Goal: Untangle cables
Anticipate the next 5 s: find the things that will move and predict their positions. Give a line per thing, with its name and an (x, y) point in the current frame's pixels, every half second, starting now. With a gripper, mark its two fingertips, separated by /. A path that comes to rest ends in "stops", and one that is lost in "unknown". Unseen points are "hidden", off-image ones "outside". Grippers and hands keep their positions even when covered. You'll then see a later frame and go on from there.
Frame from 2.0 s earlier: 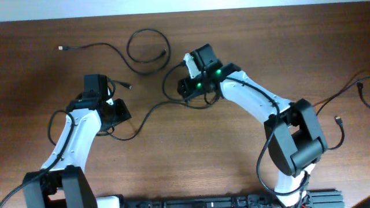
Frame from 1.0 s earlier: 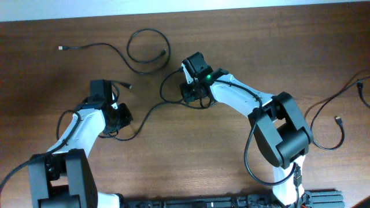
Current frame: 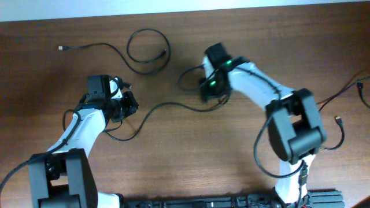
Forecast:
black cable with dark plugs: (157, 107) (208, 97) (260, 95) (273, 95) (273, 95) (279, 84) (325, 85) (317, 94) (312, 96) stops
robot's left gripper: (138, 105)/(138, 105) (137, 105)/(137, 105) (137, 105)/(137, 105) (137, 105)/(137, 105) (137, 105)/(137, 105) (137, 106)/(137, 106) (137, 106)/(137, 106) (137, 106)/(137, 106) (135, 103)/(136, 103) (113, 63)/(129, 61) (140, 62)/(158, 67)
robot's right gripper: (208, 93)/(208, 93) (273, 78)/(273, 79) (351, 59)/(351, 59) (285, 59)/(308, 61) (231, 116)/(243, 104) (247, 94)/(247, 94) (348, 52)/(348, 52) (332, 62)/(360, 75) (284, 51)/(310, 59) (256, 56)/(282, 57) (256, 57)/(283, 58)

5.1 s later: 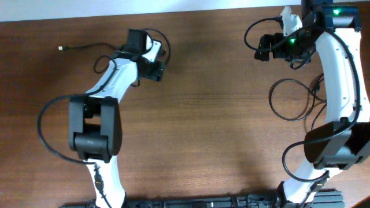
looped black cable with silver plug: (132, 53) (132, 53) (132, 53) (145, 63) (176, 76) (179, 77) (182, 78) (181, 78) (181, 78) (180, 79) (196, 81)
robot's left gripper: (145, 66)/(163, 72) (151, 71)/(168, 77) (151, 70)/(169, 76) (181, 87)/(181, 87) (209, 70)/(216, 75) (154, 69)/(168, 71) (116, 76)/(141, 76) stops
robot's right gripper: (256, 57)/(283, 59) (256, 57)/(282, 59) (256, 58)/(282, 59) (258, 58)/(285, 59) (262, 59)/(291, 60) (246, 65)/(272, 65) (204, 84)/(226, 86) (204, 91)/(222, 94) (207, 92)/(222, 96) (212, 97)/(223, 99) (224, 101)/(224, 101)

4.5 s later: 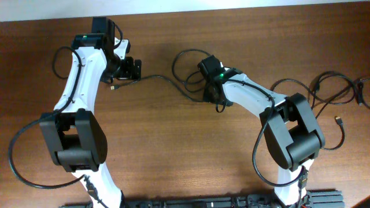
looped black cable with silver plug: (180, 79) (196, 81) (221, 82) (273, 80) (273, 80) (273, 80) (273, 80) (273, 80) (272, 84) (272, 88) (272, 90)
robot's right gripper: (212, 97)/(223, 99) (224, 101)/(224, 101) (280, 54)/(280, 54) (352, 48)/(362, 53) (280, 75)/(298, 81) (258, 88)/(277, 86) (258, 86)/(276, 83) (260, 91)/(270, 90) (262, 97)/(266, 97) (264, 100)/(264, 100) (267, 68)/(280, 69)

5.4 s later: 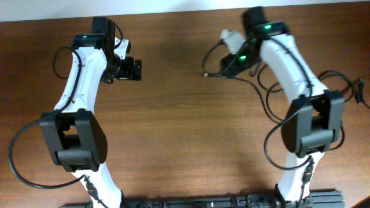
looped black cable with silver plug: (272, 90) (272, 90) (272, 90) (272, 90) (272, 90) (272, 91) (280, 91) (300, 89) (301, 86) (296, 77) (296, 77)
robot's left gripper: (116, 77)/(141, 77) (116, 77)/(141, 76) (116, 77)/(141, 76) (116, 77)/(141, 76) (116, 77)/(141, 77) (116, 77)/(141, 77) (116, 77)/(141, 77) (117, 77)/(142, 77) (117, 77)/(142, 77) (117, 74)/(142, 74) (126, 59)/(151, 60)
robot's right gripper: (221, 73)/(235, 64) (197, 81)/(207, 67) (210, 80)/(215, 74) (232, 75)/(237, 72) (209, 78)/(221, 67) (209, 81)/(215, 75) (225, 76)/(225, 75) (360, 42)/(361, 42) (364, 56)/outside (321, 38)/(345, 52) (239, 45)/(267, 38)

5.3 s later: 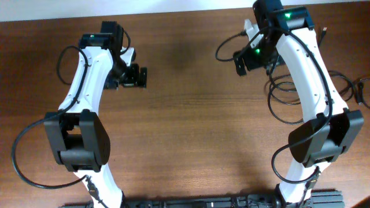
robot's left gripper: (120, 88)/(146, 87) (115, 101)/(143, 99) (105, 100)/(136, 101) (94, 108)/(129, 110) stops
robot's right gripper: (239, 74)/(267, 66) (245, 96)/(274, 91) (254, 100)/(284, 95) (268, 99)/(268, 99) (272, 105)/(283, 103) (283, 97)/(283, 97) (297, 104)/(309, 102) (278, 103)/(313, 100) (272, 108)/(308, 104) (267, 107)/(301, 103) (256, 116)/(286, 111)

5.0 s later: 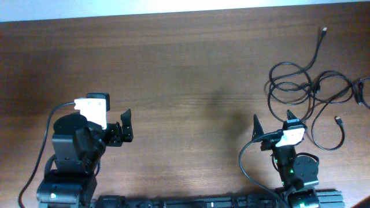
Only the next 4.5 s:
robot's left gripper: (95, 109)/(129, 111) (95, 109)/(129, 111) (95, 109)/(129, 111) (96, 117)/(129, 118) (97, 117)/(131, 118) (95, 121)/(127, 120) (98, 122)/(130, 122) stops

